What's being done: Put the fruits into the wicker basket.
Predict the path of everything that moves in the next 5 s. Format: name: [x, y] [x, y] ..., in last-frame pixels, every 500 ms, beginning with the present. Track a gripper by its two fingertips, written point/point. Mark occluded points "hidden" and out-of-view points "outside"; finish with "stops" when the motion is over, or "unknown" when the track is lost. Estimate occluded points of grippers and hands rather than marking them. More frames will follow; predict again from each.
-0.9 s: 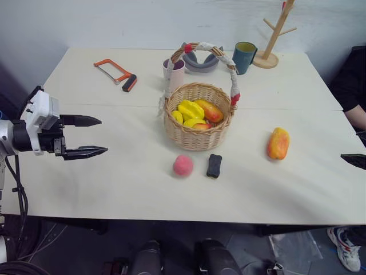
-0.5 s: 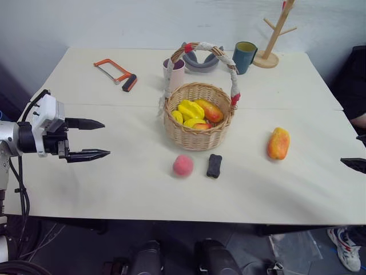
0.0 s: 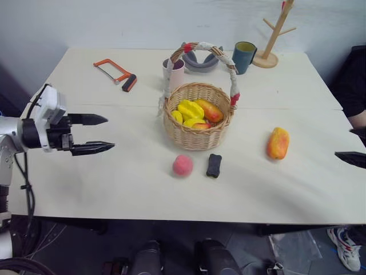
pink peach: [183, 166] [180, 165] [180, 165] [181, 165] [182, 165] [183, 165] [183, 164] [184, 164] [178, 140] [190, 106] [187, 103]
black and yellow sponge: [214, 166] [212, 165] [211, 164] [226, 165] [265, 168] [305, 170] [320, 171] [321, 170] [324, 172] stops
left gripper: [108, 120]/[115, 145] [161, 137]/[157, 170] [160, 138]/[158, 172] [163, 138]/[162, 172] [172, 141]/[169, 174] [180, 143]/[176, 176] [177, 143]/[180, 169] [185, 150]/[191, 173] [180, 131]/[187, 150] [192, 98]/[201, 114] [179, 85]/[191, 109]
right gripper: [349, 131]/[335, 153] [238, 133]/[243, 164] [210, 146]/[220, 169] [220, 155]/[225, 171] [265, 157]/[262, 176] [311, 158]/[300, 181] [303, 129]/[290, 157] [271, 137]/[266, 171] [265, 136]/[260, 171] [263, 129]/[253, 160] [290, 137]/[271, 157]

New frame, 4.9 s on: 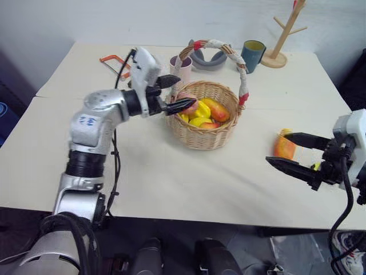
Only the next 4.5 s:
pink peach: [188, 103] [186, 107] [183, 107] [180, 107] [178, 106] [175, 104] [172, 102] [173, 101] [205, 90] [241, 89]
black and yellow sponge: [325, 173] [324, 171] hidden hidden hidden hidden hidden [313, 163] [317, 165] [318, 165]
yellow-orange mango: [285, 145] [283, 144] [272, 142] [261, 140] [239, 131] [218, 121] [197, 111] [191, 107] [227, 97] [266, 97]
wicker basket: [206, 105] [204, 105] [201, 104] [197, 103] [195, 102] [193, 101] [190, 100] [191, 99] [227, 86] [269, 83]
left gripper: [181, 78]/[197, 100] [172, 112]/[169, 146] [166, 111]/[167, 143] [161, 109]/[165, 139] [155, 106]/[161, 136] [158, 103]/[164, 133] [160, 100]/[167, 131] [163, 98]/[170, 130] [168, 97]/[174, 128] [172, 97]/[177, 128]
right gripper: [283, 136]/[265, 158] [319, 144]/[293, 153] [292, 141]/[273, 151] [266, 138]/[253, 149] [243, 127]/[232, 140] [232, 113]/[221, 125] [222, 100]/[211, 110] [219, 94]/[214, 101] [260, 83]/[258, 88] [304, 82]/[301, 87]

